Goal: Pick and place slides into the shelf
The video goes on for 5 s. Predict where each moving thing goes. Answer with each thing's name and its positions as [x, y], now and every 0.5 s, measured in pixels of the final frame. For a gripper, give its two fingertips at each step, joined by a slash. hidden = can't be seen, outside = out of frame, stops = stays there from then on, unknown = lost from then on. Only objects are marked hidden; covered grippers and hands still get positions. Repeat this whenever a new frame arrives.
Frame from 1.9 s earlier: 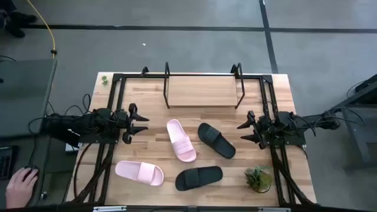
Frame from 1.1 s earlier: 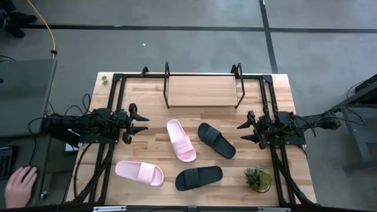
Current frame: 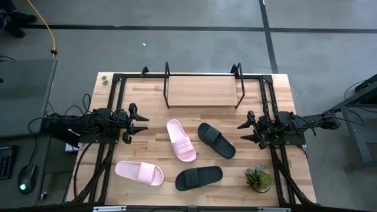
robot's left gripper: [149, 121]/[148, 128] [149, 121]/[148, 128] [149, 121]/[148, 128] [149, 121]/[148, 128] [149, 121]/[148, 128] [149, 121]/[148, 128] [149, 121]/[148, 128] [149, 121]/[148, 128] [148, 120]/[147, 127] [149, 117]/[148, 123] [144, 112]/[143, 119]
robot's right gripper: [240, 137]/[237, 129] [240, 137]/[237, 129] [240, 137]/[237, 129] [240, 137]/[237, 129] [240, 137]/[237, 129] [240, 137]/[237, 129] [240, 137]/[237, 129] [240, 137]/[237, 129] [240, 137]/[237, 129] [239, 135]/[236, 127] [240, 124]/[239, 115]

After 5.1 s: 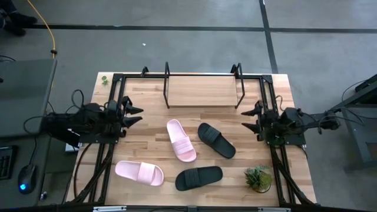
robot's left gripper: [144, 111]/[143, 117] [152, 108]/[151, 115] [159, 108]/[158, 114] [159, 107]/[158, 114] [159, 107]/[158, 114] [158, 106]/[158, 113] stops
robot's right gripper: [242, 123]/[241, 113] [243, 111]/[245, 101] [225, 116]/[227, 106] [219, 126]/[219, 118] [216, 133]/[215, 126] [216, 139]/[216, 132] [220, 140]/[219, 132] [220, 138]/[219, 131] [214, 136]/[212, 129] [211, 134]/[210, 127] [211, 135]/[211, 127]

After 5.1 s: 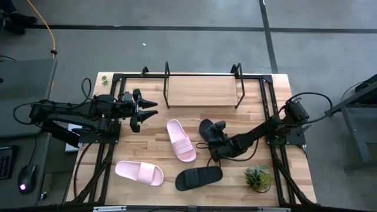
black slide sandal: [215, 138] [215, 138] [215, 138] [215, 140] [214, 137] [215, 130] [215, 122] [216, 114] [214, 108] [214, 99] [213, 91]
robot's right gripper: [211, 135]/[210, 127] [210, 132]/[210, 130] [210, 131]/[210, 131] [211, 131]/[211, 131] [211, 128]/[211, 128] [214, 118]/[214, 118] [216, 109]/[216, 109] [215, 101]/[215, 101] [214, 95]/[214, 95] [212, 87]/[212, 87] [215, 79]/[215, 79]

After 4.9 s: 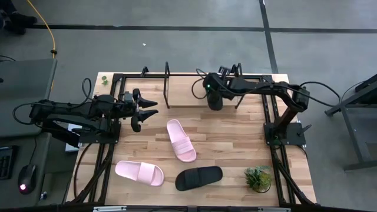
robot's right gripper: [215, 80]/[215, 80] [212, 80]/[212, 80] [211, 77]/[211, 77] [211, 80]/[211, 80] [211, 83]/[212, 80] [210, 84]/[211, 80] [209, 84]/[210, 80] [211, 87]/[212, 84] [213, 87]/[214, 84] [214, 87]/[216, 83] [213, 90]/[214, 87]

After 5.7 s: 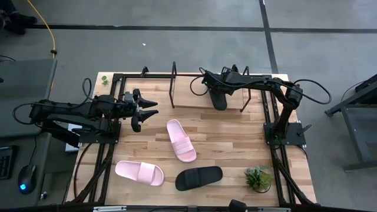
robot's left gripper: [158, 104]/[158, 111] [158, 104]/[158, 111] [158, 104]/[158, 111] [158, 104]/[158, 111] [158, 104]/[158, 111] [158, 106]/[158, 112] [161, 114]/[160, 121] [165, 121]/[164, 127] [167, 131]/[165, 137] [166, 134]/[164, 140] [166, 134]/[164, 140]
robot's right gripper: [220, 85]/[221, 81] [220, 85]/[221, 81] [207, 92]/[208, 88] [209, 97]/[209, 93] [204, 109]/[204, 105] [201, 119]/[202, 115] [199, 126]/[199, 122] [197, 143]/[197, 139] [199, 164]/[198, 160] [200, 173]/[198, 168] [202, 179]/[197, 171]

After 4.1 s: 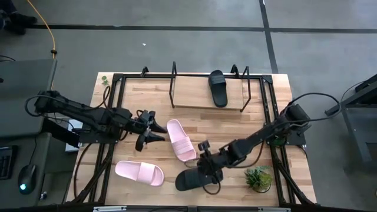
black slide sandal: [199, 178] [199, 178] [199, 178] [199, 178] [197, 178] [195, 178] [194, 178] [196, 177] [199, 167] [201, 145] [205, 128]
robot's left gripper: [166, 132]/[165, 139] [166, 134]/[164, 140] [166, 134]/[164, 140] [166, 134]/[164, 140] [166, 134]/[164, 140] [166, 134]/[164, 140] [166, 134]/[164, 140] [166, 134]/[164, 140] [166, 132]/[165, 138] [165, 124]/[165, 131] [161, 121]/[160, 128]
robot's right gripper: [200, 167]/[198, 163] [200, 175]/[197, 168] [201, 179]/[196, 171] [198, 178]/[193, 170] [193, 178]/[189, 170] [191, 175]/[190, 173] [190, 172]/[190, 172] [193, 169]/[193, 169] [197, 156]/[197, 156] [199, 135]/[199, 135] [204, 116]/[204, 116]

